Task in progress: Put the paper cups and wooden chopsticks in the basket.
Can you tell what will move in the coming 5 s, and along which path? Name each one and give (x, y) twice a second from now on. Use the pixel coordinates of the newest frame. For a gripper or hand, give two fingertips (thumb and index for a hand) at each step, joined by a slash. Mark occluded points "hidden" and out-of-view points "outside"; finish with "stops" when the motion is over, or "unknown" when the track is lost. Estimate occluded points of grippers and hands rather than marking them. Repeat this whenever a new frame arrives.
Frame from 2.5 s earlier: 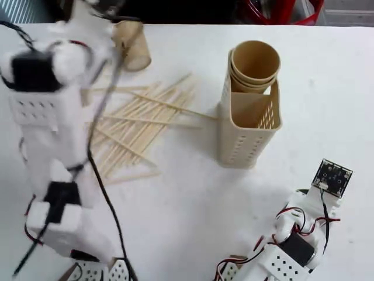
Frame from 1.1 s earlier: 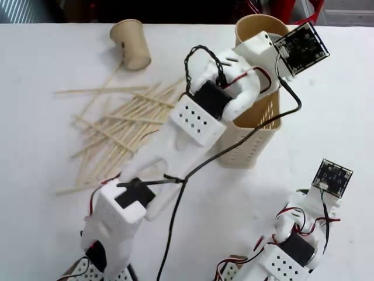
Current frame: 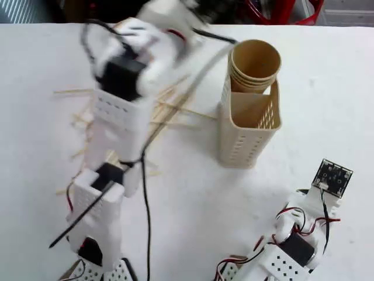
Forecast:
brown paper cup: (131, 45) (131, 45) (131, 45) (132, 43) (134, 41) (133, 42) (131, 40) (129, 45) (127, 77) stops
left gripper: (175, 28)/(187, 36) (118, 39)/(133, 43) (122, 43)/(141, 48) (125, 44)/(143, 51) (126, 42)/(141, 51) (128, 39)/(141, 48) (136, 40)/(149, 52) (125, 50)/(137, 61) (99, 63)/(109, 73) (91, 69)/(109, 75) (90, 75)/(115, 79)
human hand: outside outside (54, 272)/(46, 264) (51, 279)/(46, 271) outside (42, 275)/(34, 265) (81, 269)/(72, 255) outside outside outside outside

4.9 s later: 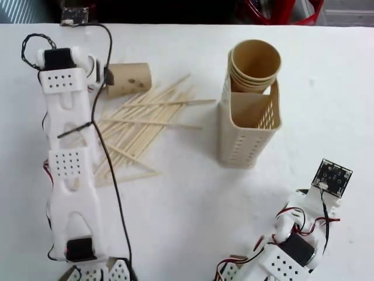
brown paper cup: (127, 79) (131, 77) (134, 76) (131, 70) (149, 65) (216, 58) (240, 44) (239, 39) (241, 41) (248, 47) (253, 49)
left gripper: (85, 74)/(110, 77) (110, 80)/(136, 87) (112, 75)/(138, 82) (118, 72)/(131, 78) (140, 65)/(149, 70) (202, 56)/(209, 63) (223, 45)/(229, 52) (222, 41)/(228, 48) (224, 43)/(230, 50) (227, 41)/(234, 49) (235, 37)/(242, 46)

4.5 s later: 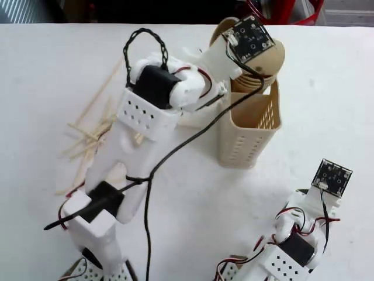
brown paper cup: (248, 47) (253, 49) (254, 47) (251, 43) (249, 42) (248, 43) (245, 35) (251, 49) (255, 61) (254, 63) (253, 64)
left gripper: (227, 41)/(234, 49) (235, 37)/(242, 46) (237, 34)/(244, 42) (247, 41)/(254, 50) (256, 51)/(263, 60) (264, 63)/(271, 71) (256, 54)/(263, 62) (263, 60)/(269, 68) (266, 64)/(272, 71) (260, 60)/(266, 68) (245, 61)/(251, 69)

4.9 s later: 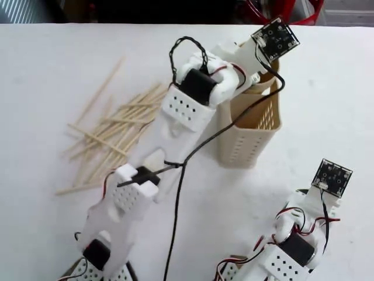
wooden chopstick: (113, 148) (113, 148) (113, 148) (113, 148) (113, 148) (113, 148) (113, 147) (116, 136) (138, 97) (160, 57) (241, 56)
wooden chopstick: (109, 183) (109, 183) (109, 183) (109, 183) (109, 183) (109, 183) (109, 185) (108, 195) stops
left gripper: (255, 57)/(261, 64) (207, 77)/(215, 86) (160, 98)/(169, 108) (121, 117)/(132, 127) (111, 130)/(126, 134) (90, 134)/(106, 133) (99, 137)/(113, 135) (112, 131)/(117, 130) (136, 90)/(140, 90) (159, 48)/(164, 49) (232, 62)/(237, 65)

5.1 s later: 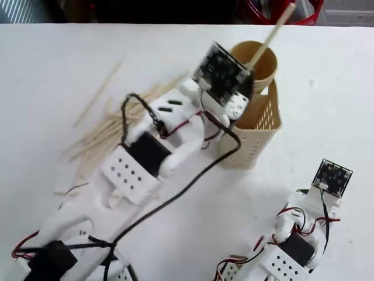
wooden chopstick: (257, 59) (273, 59) (287, 70) hidden (238, 111) (238, 111) (238, 111) (238, 111) (238, 111) (238, 111) hidden
left gripper: (247, 68)/(252, 71) (275, 49)/(280, 54) (281, 70)/(286, 75) (250, 73)/(264, 84) (153, 97)/(163, 109) (113, 150)/(117, 166) (117, 184)/(118, 197) (116, 166)/(118, 174) (115, 128)/(118, 134) (139, 97)/(143, 101) (201, 75)/(205, 79)

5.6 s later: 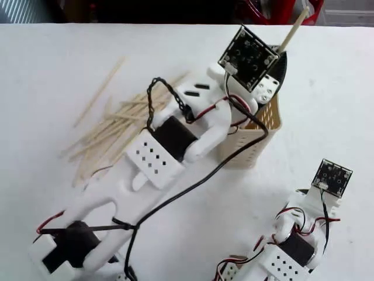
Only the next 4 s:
wooden chopstick: (271, 65) (267, 89) (262, 120) (262, 128) stops
wooden chopstick: (156, 121) (156, 121) (156, 121) (156, 121) (156, 121) (160, 115) (173, 94) (187, 72) (194, 61)
left gripper: (279, 47)/(285, 52) (217, 53)/(227, 58) (128, 59)/(143, 63) (129, 105)/(141, 111) (148, 112)/(154, 123) (157, 111)/(160, 119) (172, 89)/(175, 95) (186, 68)/(190, 72) (194, 56)/(199, 60)

